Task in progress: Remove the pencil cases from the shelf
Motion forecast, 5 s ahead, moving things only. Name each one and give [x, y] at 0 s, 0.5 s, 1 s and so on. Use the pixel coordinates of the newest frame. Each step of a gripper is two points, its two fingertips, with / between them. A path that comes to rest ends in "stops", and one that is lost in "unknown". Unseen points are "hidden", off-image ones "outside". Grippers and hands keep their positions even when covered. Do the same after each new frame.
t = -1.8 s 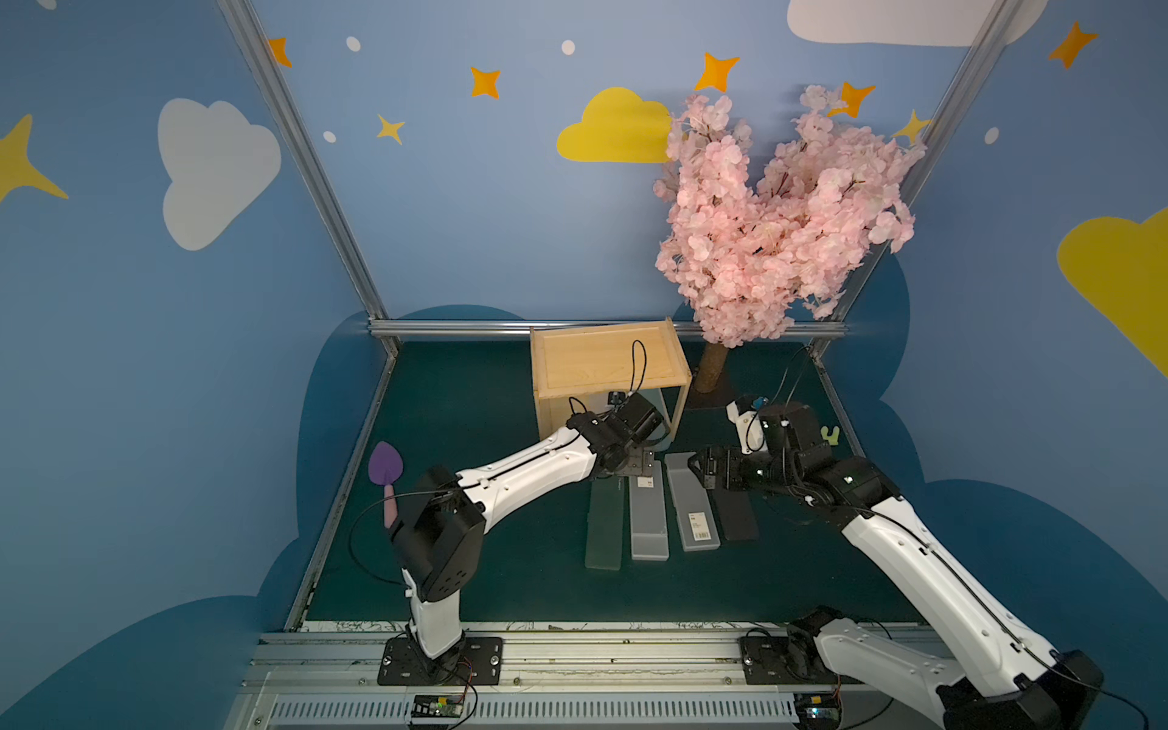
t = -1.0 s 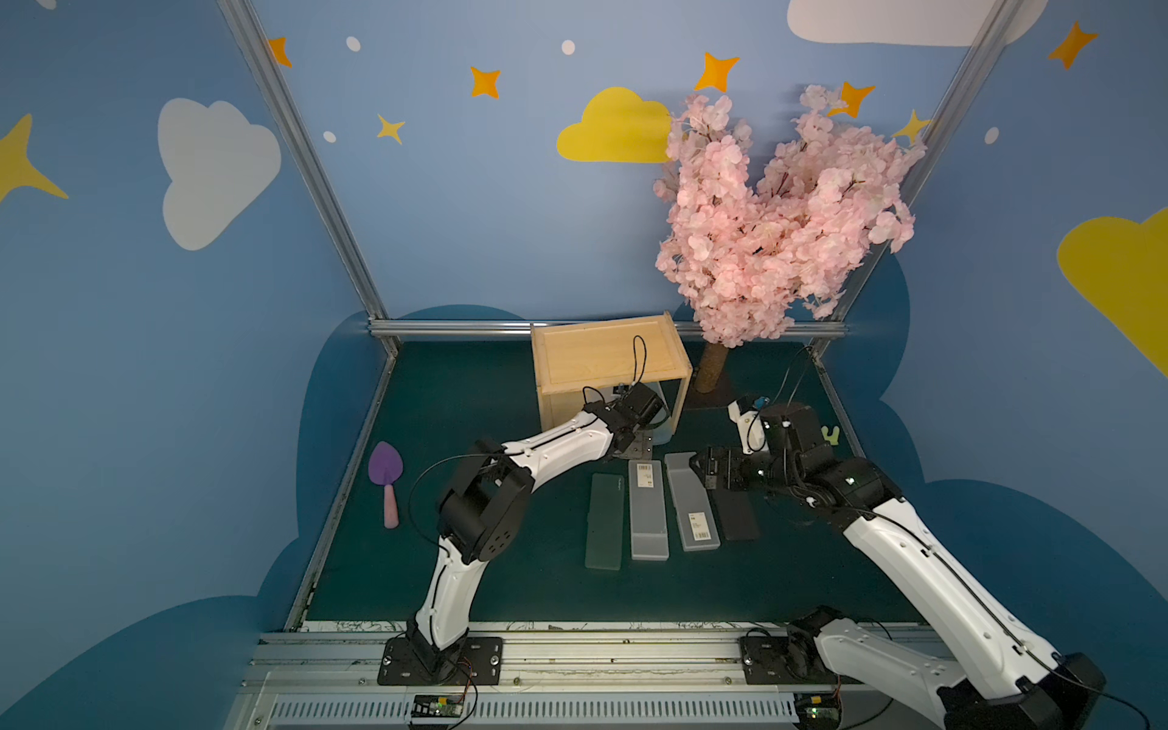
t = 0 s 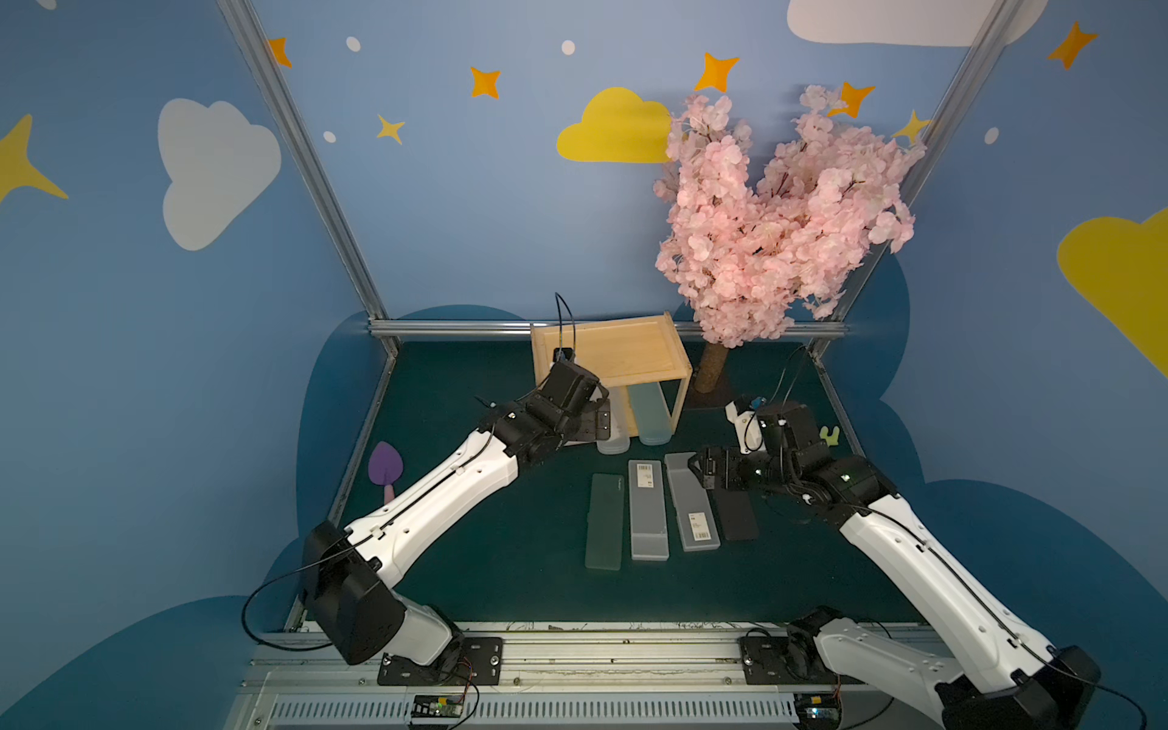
robot's left gripper: [553, 411]/[603, 412] [510, 408]/[559, 402] [491, 403]/[539, 396] [481, 403]/[529, 393] [491, 408]/[539, 399] [503, 407]/[549, 401] [494, 407]/[540, 400] [489, 405]/[533, 397] [493, 412]/[537, 402] [548, 453]/[593, 450] [573, 445]/[616, 448]

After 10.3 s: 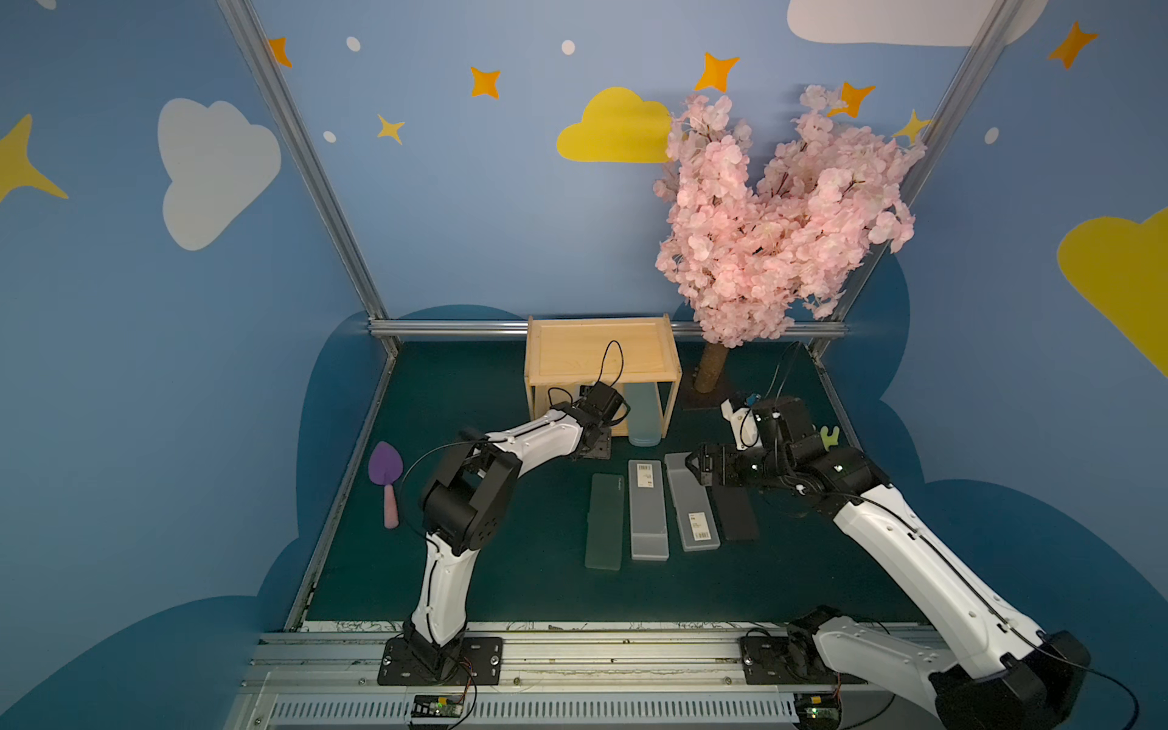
clear rounded pencil case: [593, 416] [576, 442] [557, 474] [540, 508] [542, 516] [549, 518] stops
robot's left gripper: [567, 443]/[597, 445] [547, 466]/[579, 469] [531, 503]/[567, 506] [514, 553]/[550, 554] [524, 555]/[560, 555] [529, 555]/[565, 556] [526, 557]/[570, 558] [564, 487]/[612, 493] [612, 445]/[655, 456] [625, 434]/[666, 443] [628, 432]/[668, 440]

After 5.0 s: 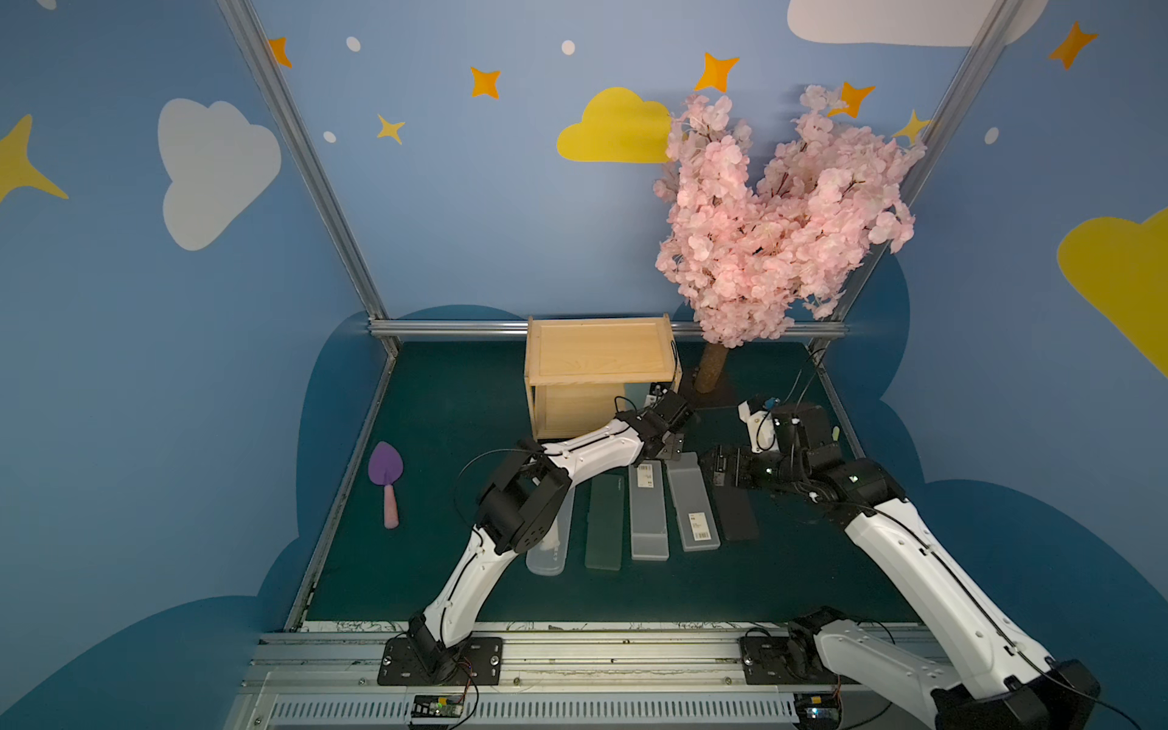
light blue pencil case: [642, 407] [642, 407] [642, 407] [642, 407] [637, 409] [617, 418] [600, 427] [598, 435] [595, 442] [590, 442] [579, 444]
robot's left gripper: [628, 431]/[668, 440] [623, 431]/[663, 439] [622, 430]/[659, 437] [623, 431]/[655, 437] [619, 433]/[648, 438] [606, 433]/[636, 440] [573, 453]/[605, 462] [578, 459]/[609, 468] [573, 468]/[603, 478] [569, 465]/[600, 475] [564, 457]/[596, 467]
robot's right gripper: [699, 460]/[741, 464] [703, 462]/[745, 466] [704, 462]/[746, 467] [705, 462]/[746, 467] [705, 464]/[747, 469] [706, 466]/[747, 471] [704, 463]/[745, 469] [703, 463]/[743, 469] [678, 431]/[716, 436] [649, 396]/[670, 400] [645, 394]/[665, 397]

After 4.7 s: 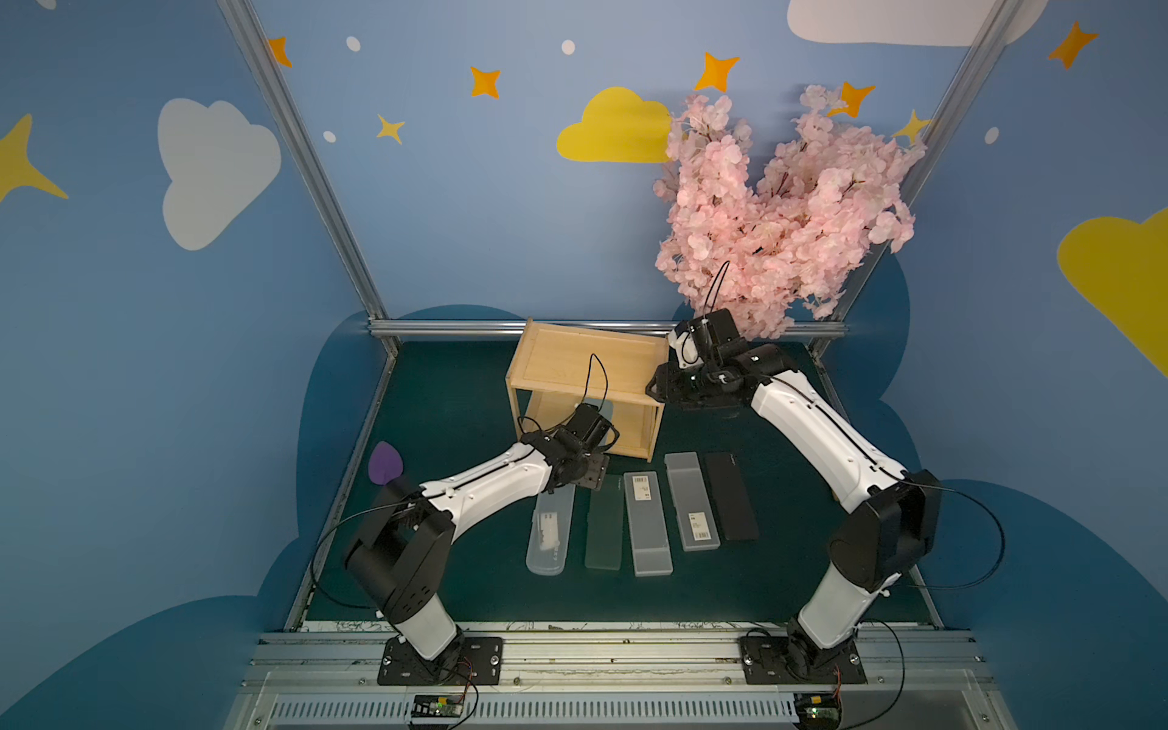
light blue pencil case: [588, 440] [572, 447] [546, 460] [500, 490] [482, 521] [487, 524] [498, 522] stops
robot's left gripper: [567, 461]/[598, 471] [559, 461]/[591, 470] [524, 491]/[559, 498] [481, 528]/[518, 527] [467, 564]/[504, 554] [473, 561]/[509, 553] [485, 558]/[521, 555] [481, 562]/[523, 558] [474, 534]/[523, 524] [482, 507]/[527, 500] [474, 523]/[520, 516]
robot's right gripper: [645, 391]/[665, 394] [652, 389]/[659, 390] [651, 373]/[657, 374] [636, 365]/[677, 372] [657, 364]/[698, 370] [672, 374]/[713, 381] [680, 382]/[721, 390] [688, 382]/[727, 391] stops

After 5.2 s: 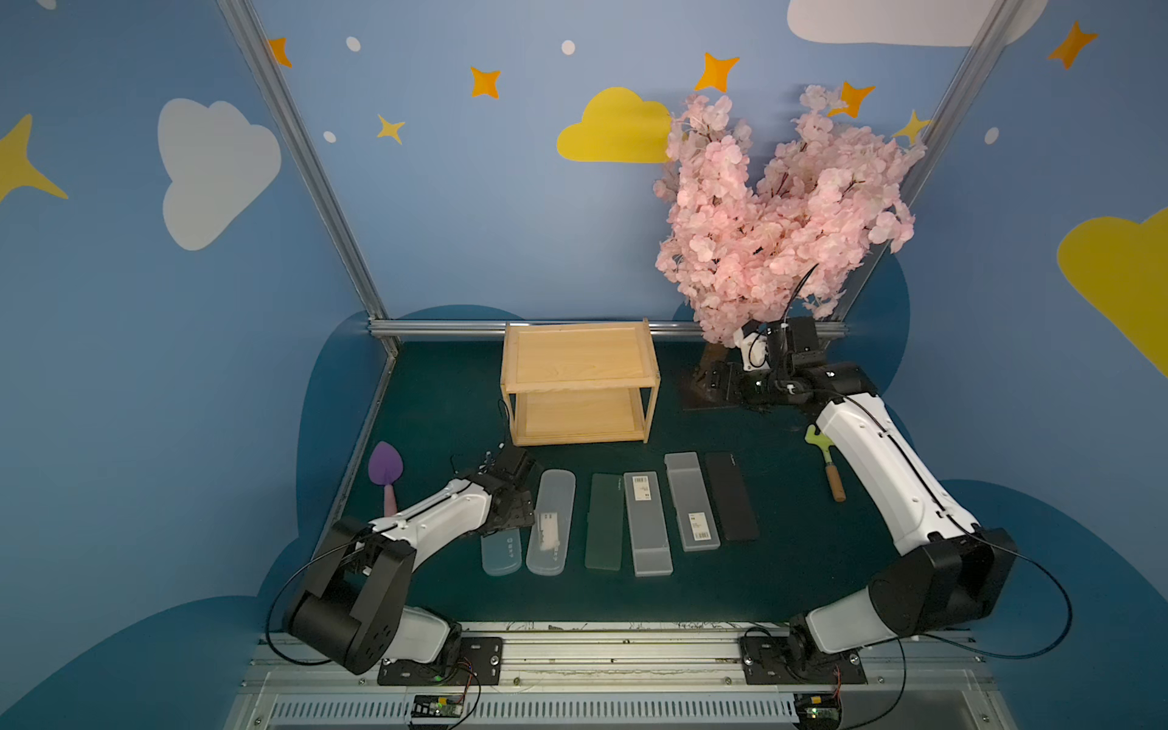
robot's left gripper: [474, 524]/[520, 516] [482, 518]/[517, 513] [481, 517]/[520, 514] [481, 520]/[523, 516] [484, 521]/[521, 516] [491, 517]/[528, 515] [490, 503]/[527, 506] [487, 512]/[528, 517] [481, 487]/[528, 491] [443, 477]/[491, 475] [437, 460]/[482, 454]
robot's right gripper: [693, 384]/[731, 394] [694, 386]/[733, 396] [695, 391]/[734, 402] [697, 391]/[736, 401] [699, 391]/[738, 402] [702, 398]/[741, 410] [704, 403]/[743, 415] [706, 407]/[745, 419] [713, 404]/[752, 415] [734, 451]/[779, 453] [728, 456]/[772, 453]

